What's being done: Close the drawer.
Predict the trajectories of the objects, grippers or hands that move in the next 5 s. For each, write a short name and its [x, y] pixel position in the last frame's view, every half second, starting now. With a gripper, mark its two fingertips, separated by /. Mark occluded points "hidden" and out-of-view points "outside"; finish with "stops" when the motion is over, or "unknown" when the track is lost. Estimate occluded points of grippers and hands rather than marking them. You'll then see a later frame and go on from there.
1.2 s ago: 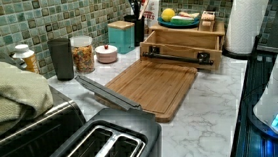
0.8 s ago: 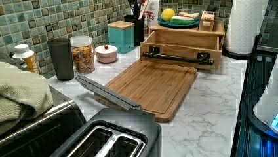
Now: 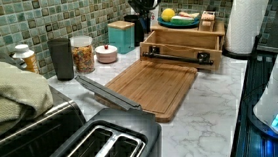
wooden drawer with black handle: [181, 49] [181, 49] [181, 49] [181, 49] [181, 49] [181, 49] [181, 47] [184, 44] [186, 40] stops
black robot gripper: [148, 33]/[146, 33] [154, 43]/[152, 42] [158, 53]/[156, 52] [166, 60]/[164, 59] [174, 64]/[172, 64] [176, 65]/[174, 64] [176, 63]/[174, 63] [178, 58]/[176, 57] [181, 49]/[179, 49] [182, 48]/[179, 47] [182, 47]/[179, 46]

